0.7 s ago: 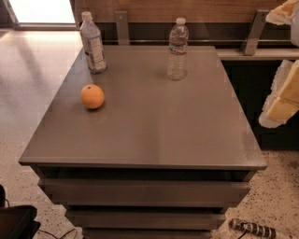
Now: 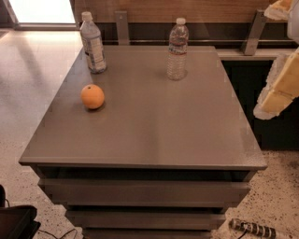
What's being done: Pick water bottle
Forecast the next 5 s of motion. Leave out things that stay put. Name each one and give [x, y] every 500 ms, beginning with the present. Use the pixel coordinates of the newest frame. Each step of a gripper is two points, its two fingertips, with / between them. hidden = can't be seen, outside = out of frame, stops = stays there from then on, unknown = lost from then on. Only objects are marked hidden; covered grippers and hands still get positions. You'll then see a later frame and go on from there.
robot gripper: [259, 113]/[266, 14] [247, 93]/[267, 3] [234, 77]/[267, 3] [220, 67]/[264, 12] [210, 64]/[259, 19] [203, 60]/[250, 19] [195, 54]/[237, 23] [186, 53]/[225, 30] [177, 59]/[212, 38] [170, 63]/[203, 42] [166, 61]/[196, 41]

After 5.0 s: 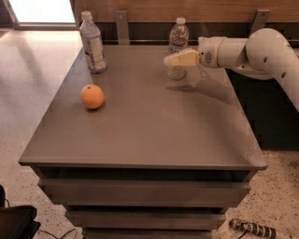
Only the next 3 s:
clear water bottle with red-striped label: [178, 50] [178, 50] [177, 50] [176, 49] [175, 49] [172, 41] [171, 27]
robot gripper: [166, 61]/[196, 41] [167, 56]/[183, 43] [167, 53]/[175, 44] [167, 53]/[172, 45] [167, 53]/[171, 45] [164, 45]/[168, 37] [163, 32]/[167, 23]

